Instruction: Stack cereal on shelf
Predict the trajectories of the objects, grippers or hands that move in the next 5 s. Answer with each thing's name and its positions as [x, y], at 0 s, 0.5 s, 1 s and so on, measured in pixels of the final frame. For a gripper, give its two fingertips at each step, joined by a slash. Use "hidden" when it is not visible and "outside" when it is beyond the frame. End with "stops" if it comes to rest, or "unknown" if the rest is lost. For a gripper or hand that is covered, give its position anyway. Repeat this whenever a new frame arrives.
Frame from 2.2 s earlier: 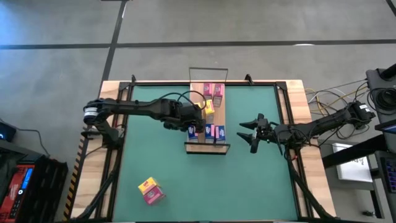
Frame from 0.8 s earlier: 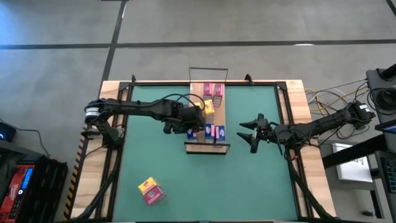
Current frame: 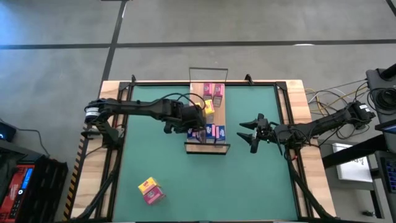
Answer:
robot's left gripper: [190, 130]/[197, 130] [189, 130]/[195, 130] [189, 131]/[196, 131] [189, 130]/[197, 130] [190, 131]/[198, 130] [190, 130]/[201, 130] [179, 127]/[194, 127] [155, 132]/[171, 130] [144, 154]/[159, 146] [141, 178]/[155, 168] [144, 196]/[157, 184]

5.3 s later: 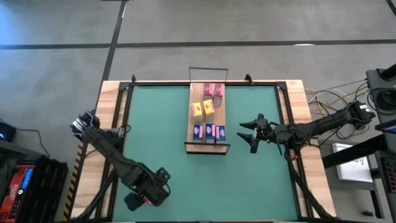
robot's left gripper: [146, 200]/[160, 188] [146, 202]/[160, 191] [145, 205]/[159, 193] [145, 205]/[159, 193] [146, 204]/[161, 192] [146, 205]/[162, 191] [145, 205]/[161, 192] [143, 205]/[159, 192] [148, 201]/[160, 191] [158, 189]/[170, 184] [162, 147]/[175, 146]

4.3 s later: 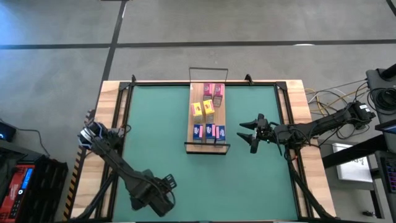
pink cereal box: hidden hidden hidden [174, 105] [174, 99] [174, 95] stops
robot's left gripper: [154, 196]/[165, 189] [157, 166]/[169, 162] [158, 126]/[170, 125] [165, 103]/[176, 105] [167, 94]/[178, 95] [167, 91]/[177, 92] [166, 92]/[176, 92] [165, 92]/[176, 92] [164, 87]/[178, 90] [169, 81]/[175, 93] [169, 83]/[171, 96]

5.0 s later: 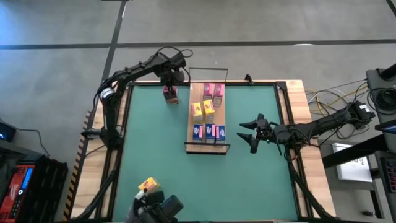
pink cereal box: [171, 95] [172, 95] [172, 95] [174, 95] [181, 94] [183, 93] [188, 93] [190, 93] [192, 93] [192, 92] [195, 92]
robot's left gripper: [169, 83]/[171, 96] [168, 84]/[171, 94] [170, 88]/[172, 94] [171, 91]/[174, 94] [177, 88]/[181, 89] [178, 88]/[183, 88] [184, 87]/[188, 87] [186, 89]/[191, 88] [187, 89]/[191, 88] [187, 86]/[191, 85] [191, 88]/[195, 87]

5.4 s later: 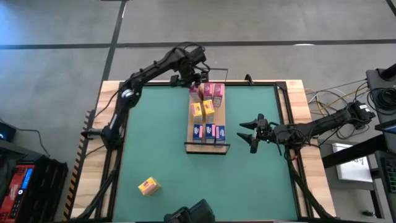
robot's left gripper: [192, 88]/[196, 88] [193, 89]/[198, 89] [191, 89]/[199, 89] [192, 88]/[201, 87] [192, 86]/[202, 85] [180, 86]/[190, 85] [159, 98]/[166, 97] [154, 123]/[160, 125] [158, 127]/[163, 132] [158, 155]/[162, 160] [155, 174]/[159, 178]

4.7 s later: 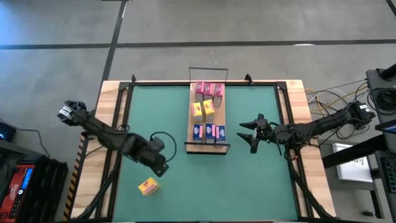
yellow cereal box: [149, 186] hidden hidden hidden hidden [149, 186] [149, 186] [149, 186] [149, 186] [153, 186] [173, 178]
robot's left gripper: [156, 160]/[160, 165] [151, 178]/[156, 183] [145, 179]/[153, 187] [145, 178]/[155, 189] [143, 183]/[154, 195] [143, 183]/[154, 195] [145, 182]/[155, 195] [146, 182]/[154, 194] [147, 184]/[152, 190] [150, 184]/[156, 190] [168, 174]/[173, 180]

